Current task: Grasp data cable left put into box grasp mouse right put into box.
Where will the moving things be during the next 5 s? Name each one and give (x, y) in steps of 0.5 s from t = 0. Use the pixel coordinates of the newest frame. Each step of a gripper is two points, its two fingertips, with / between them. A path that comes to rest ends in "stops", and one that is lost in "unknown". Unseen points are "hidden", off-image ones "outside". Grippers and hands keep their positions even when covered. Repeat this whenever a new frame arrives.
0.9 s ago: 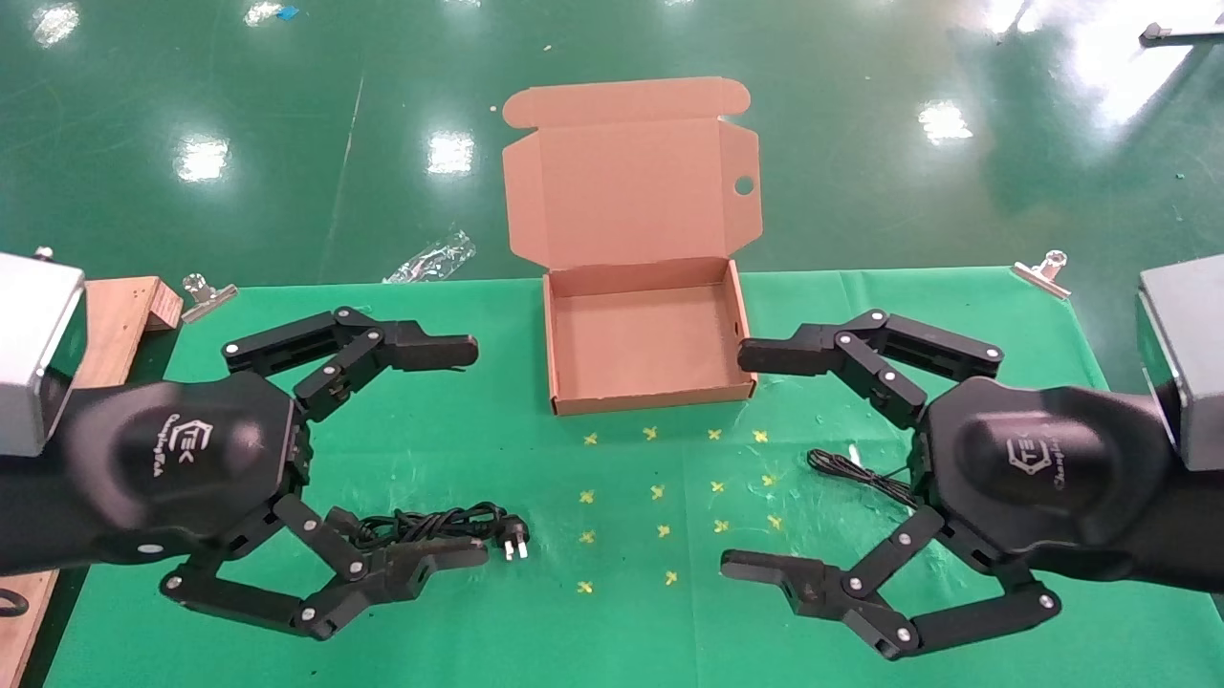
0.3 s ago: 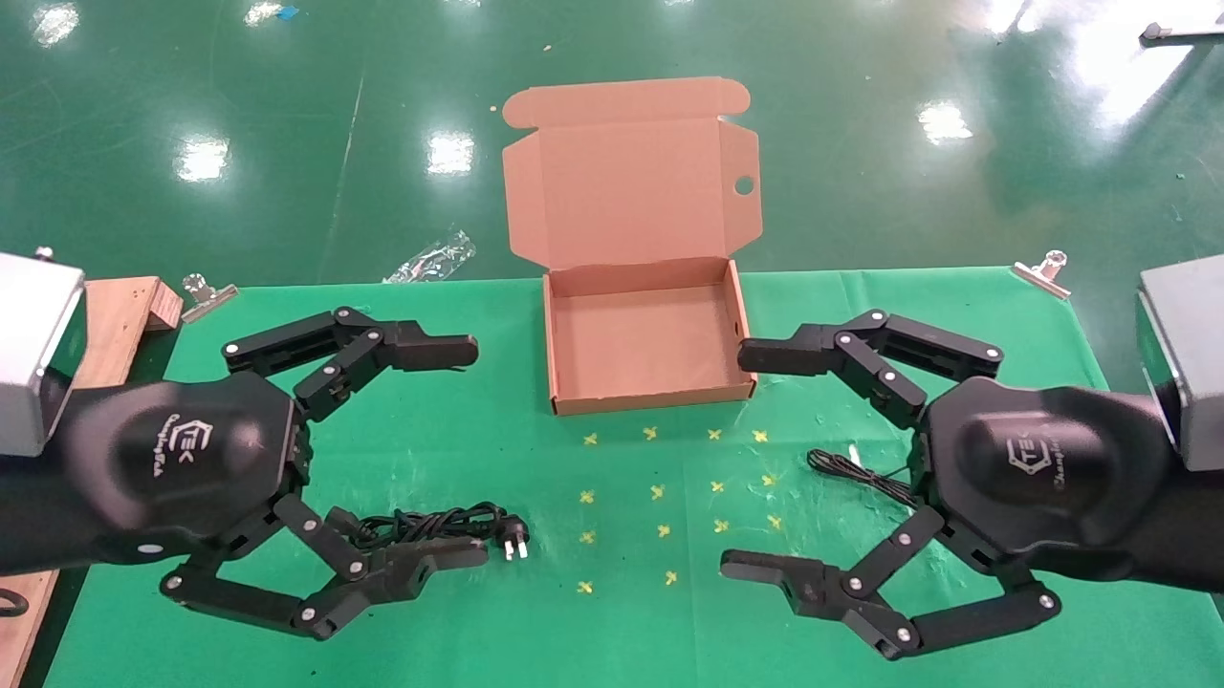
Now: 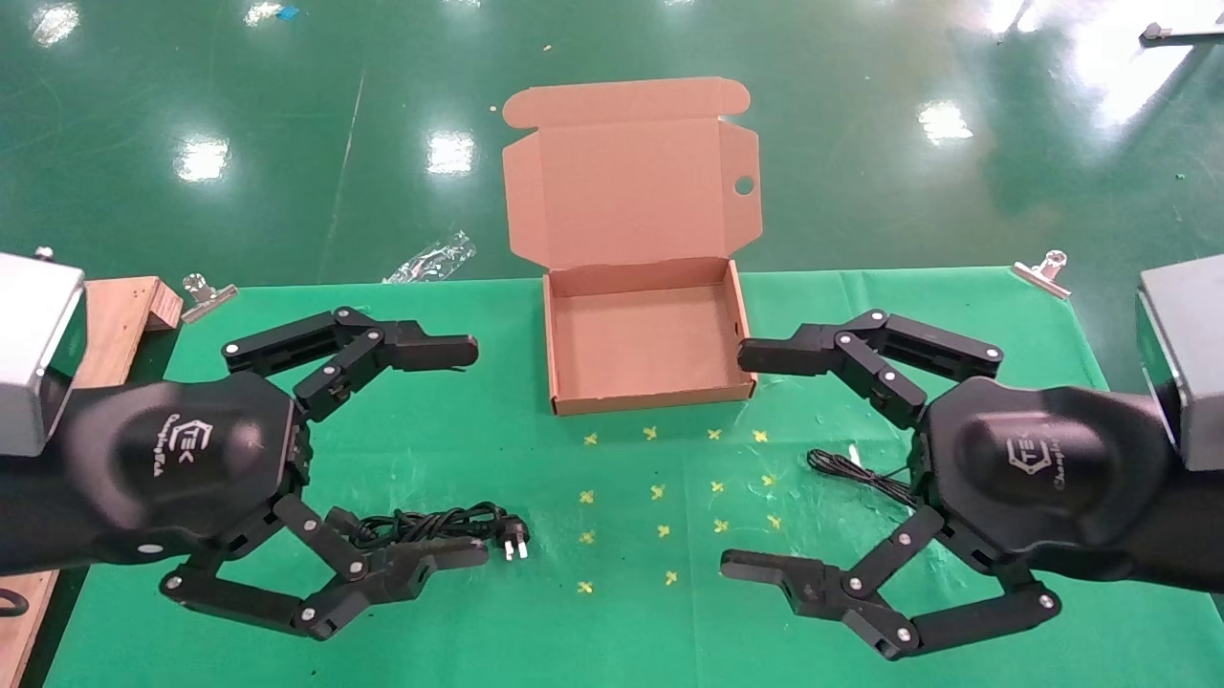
black bundled power cable: (430, 529) (430, 529) (430, 529) (430, 529) (430, 529) (430, 529) (430, 529) (431, 525) (432, 518) (479, 455) (596, 375)
black wired mouse: (968, 476) (968, 476) (968, 476) (968, 476) (968, 476) (968, 476) (968, 476) (968, 476) (968, 476) (979, 447) (964, 372)
robot's left gripper: (469, 554)/(465, 398) (453, 604)/(458, 500) (428, 564)/(432, 485) (429, 557)/(431, 482) (429, 557)/(431, 482) (429, 557)/(431, 482) (431, 552)/(432, 487) (435, 539)/(435, 500) (437, 527)/(437, 511) (463, 493)/(463, 477) (605, 379)/(604, 364)
robot's right gripper: (767, 538)/(777, 386) (823, 584)/(836, 472) (864, 597)/(882, 492) (900, 600)/(921, 508) (898, 531)/(923, 461) (891, 509)/(917, 446) (889, 507)/(913, 448) (888, 499)/(904, 458) (889, 485)/(895, 470) (904, 442)/(906, 438) (974, 326)/(976, 322)

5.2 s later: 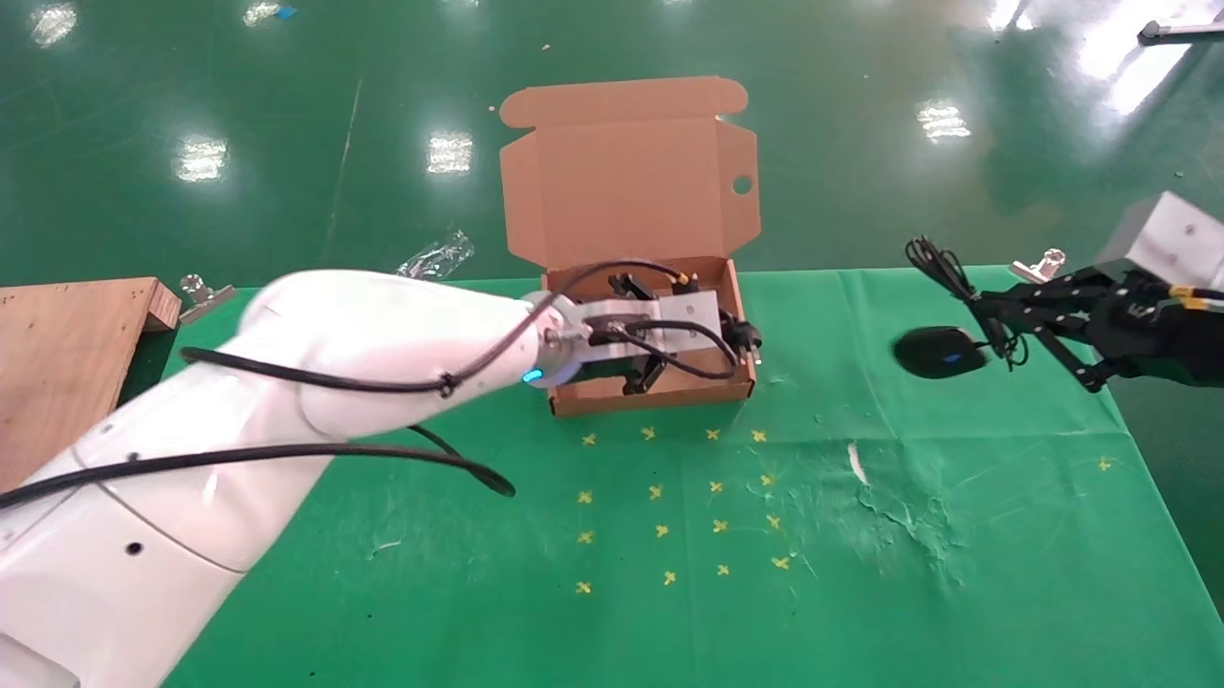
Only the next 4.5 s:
black wired mouse: (951, 329) (879, 275) (794, 290) (705, 324) (657, 350) (667, 361) stops
robot's left gripper: (642, 356)/(641, 342) (619, 328)/(616, 308) (495, 286)/(480, 244) (489, 298)/(465, 235) (488, 302)/(462, 232) (489, 302)/(463, 232) (489, 302)/(463, 232) (489, 302)/(463, 232) (490, 351)/(462, 284) (509, 441)/(481, 372)
robot's right gripper: (992, 299)/(994, 295) (937, 225)/(940, 221) (745, 223)/(747, 219) (660, 289)/(662, 285) (666, 294)/(669, 288) (665, 299)/(675, 274) (676, 314)/(702, 257) (701, 345)/(734, 261) (735, 423)/(760, 305) (765, 525)/(775, 368)

